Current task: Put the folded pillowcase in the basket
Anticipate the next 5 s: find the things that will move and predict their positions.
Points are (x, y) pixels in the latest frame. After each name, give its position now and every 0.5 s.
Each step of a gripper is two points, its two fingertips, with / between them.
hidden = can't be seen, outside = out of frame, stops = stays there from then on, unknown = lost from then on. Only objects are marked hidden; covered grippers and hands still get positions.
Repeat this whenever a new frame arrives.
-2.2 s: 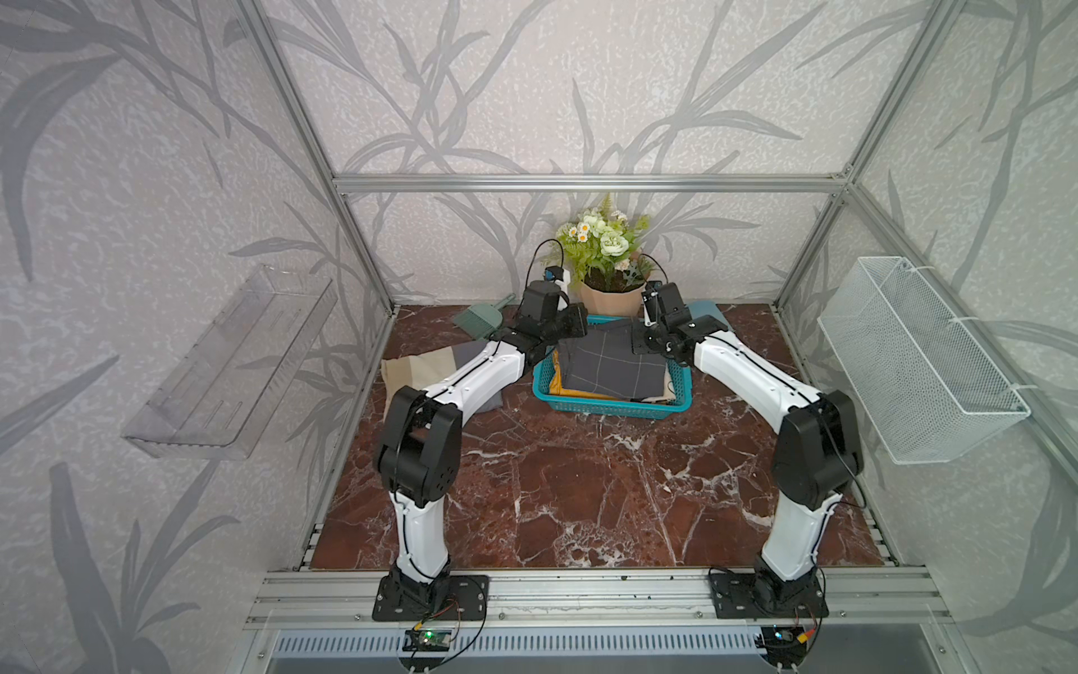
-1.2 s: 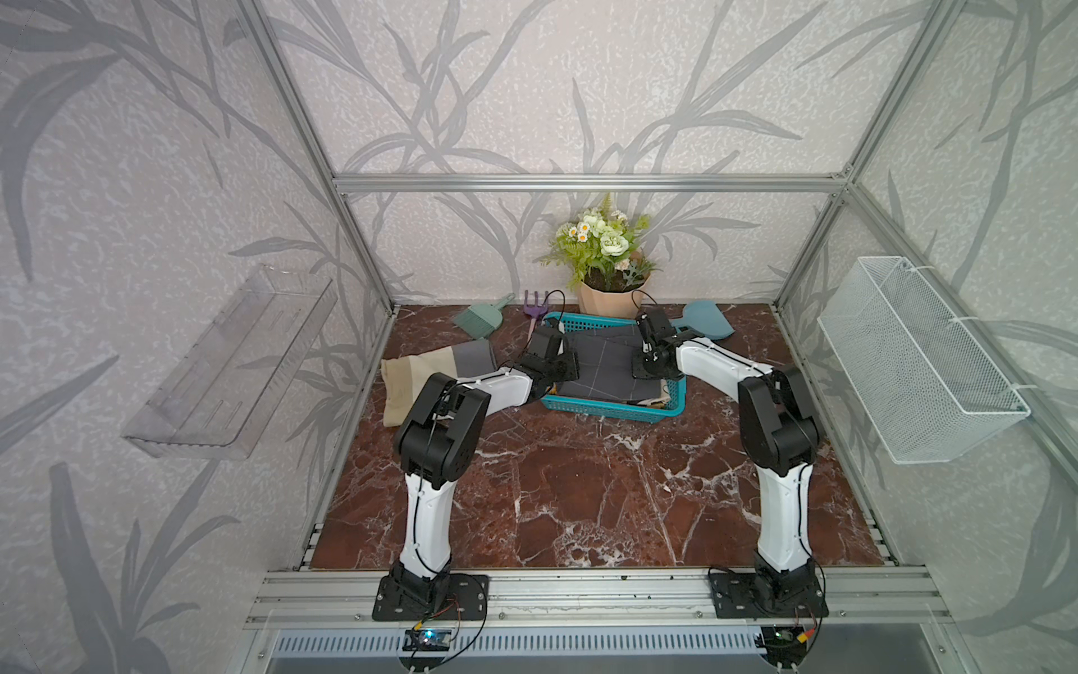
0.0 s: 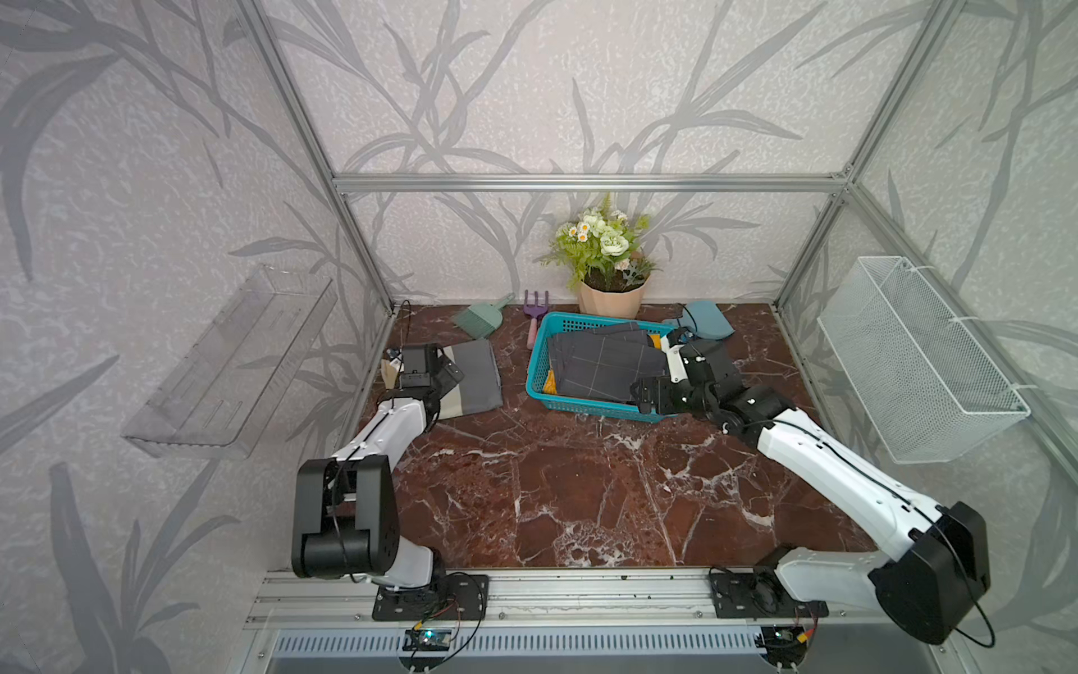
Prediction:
beige and grey striped pillowcase: (441, 382) (441, 382) (443, 383) (448, 393) (464, 415) (477, 432) (478, 435) (474, 431) (497, 447) (533, 477) (539, 479)
robot's left gripper: (417, 396)/(449, 368) (381, 422)/(408, 388) (397, 431)/(404, 420) (429, 437)/(430, 436) (473, 471)/(473, 470) (485, 495)/(486, 494) (472, 493)/(503, 467) (466, 476)/(497, 450) (459, 465)/(492, 439) (476, 448)/(509, 424) (470, 479)/(503, 453)
robot's right gripper: (631, 386)/(670, 384) (627, 410)/(664, 408) (623, 417)/(660, 416) (618, 423)/(655, 421) (607, 431)/(607, 431) (583, 415)/(583, 415) (546, 429)/(562, 422) (501, 425)/(501, 425) (515, 447)/(515, 447) (589, 504)/(597, 502) (585, 463)/(585, 463)

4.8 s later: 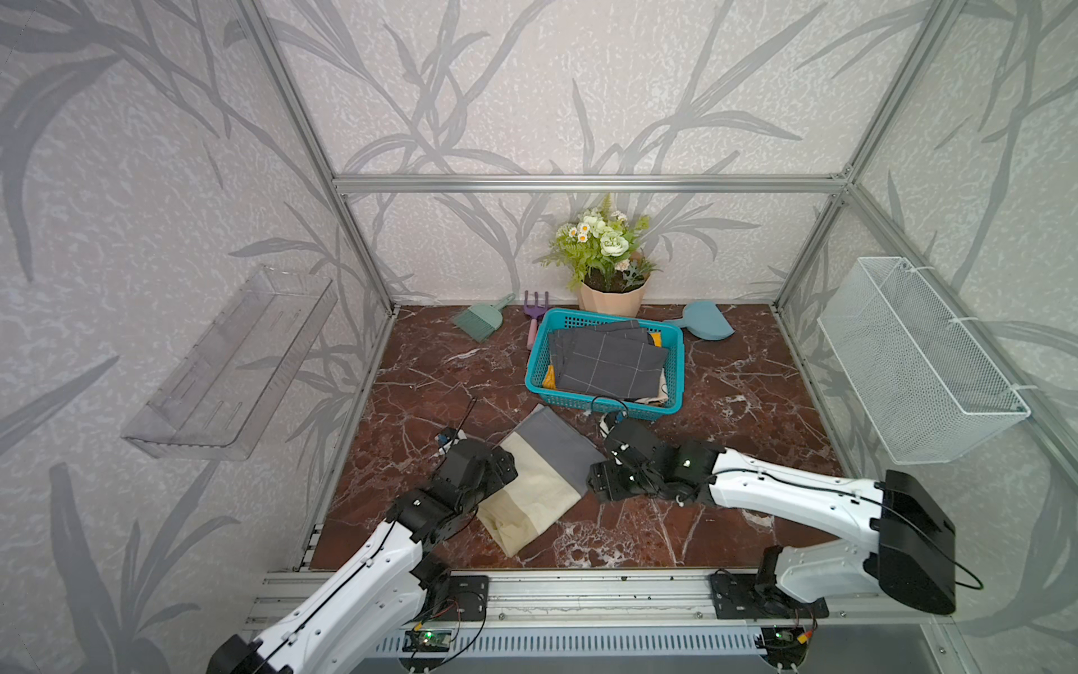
beige and grey striped pillowcase: (539, 479) (540, 479) (552, 480) (586, 491) (588, 492) (583, 493) (581, 482) (584, 451) (598, 386) (604, 345) (603, 351)
robot's left gripper: (476, 481)/(511, 457) (466, 481)/(500, 454) (468, 481)/(503, 455) (493, 497)/(527, 476) (522, 501)/(554, 490) (531, 497)/(558, 488) (536, 497)/(538, 497) (545, 457)/(546, 457) (570, 376)/(572, 375) (567, 325)/(568, 325) (572, 337)/(574, 337)
robot's right gripper: (587, 482)/(617, 475) (552, 453)/(552, 453) (582, 464)/(582, 464) (606, 487)/(630, 485) (627, 467)/(663, 473) (604, 468)/(630, 473) (614, 485)/(616, 485) (613, 455)/(614, 456) (634, 379)/(636, 379) (642, 343)/(644, 343) (639, 356)/(642, 356)

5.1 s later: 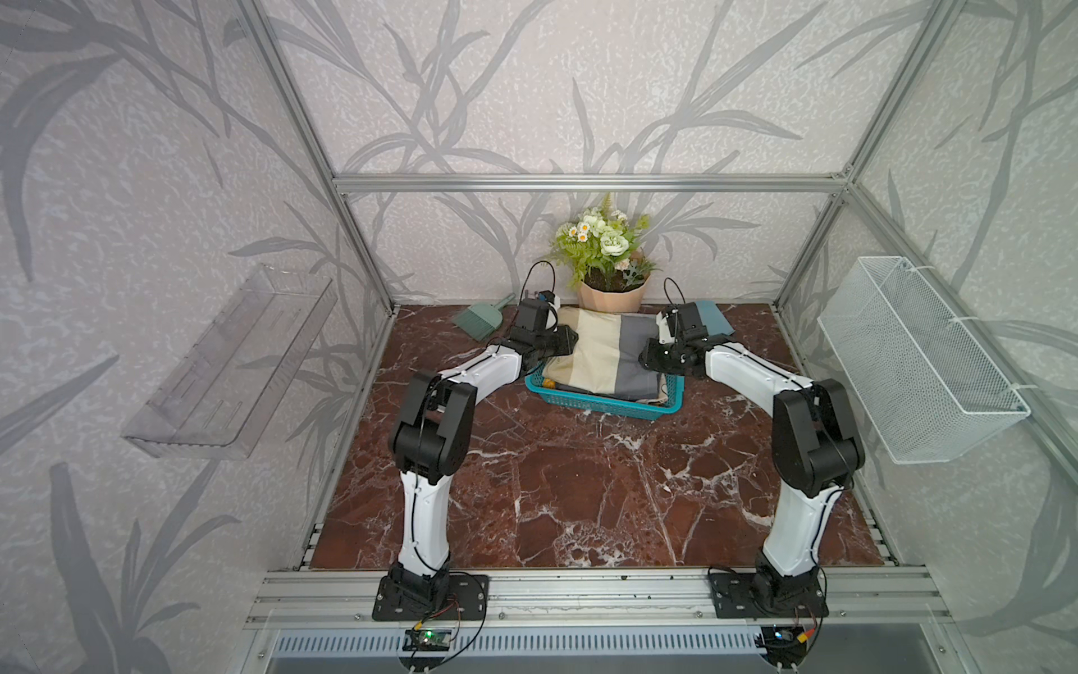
robot's left gripper: (565, 336)/(576, 335) (542, 296)/(564, 293) (577, 324)/(578, 324) (569, 340)/(569, 340) (515, 304)/(556, 300) (427, 358)/(471, 349) (419, 385)/(461, 374) (412, 402)/(455, 389) stops
robot's right gripper: (639, 355)/(649, 358) (640, 338)/(667, 342) (630, 349)/(630, 349) (631, 364)/(632, 364) (629, 338)/(666, 336) (693, 360)/(735, 365) (719, 382)/(762, 390) stops

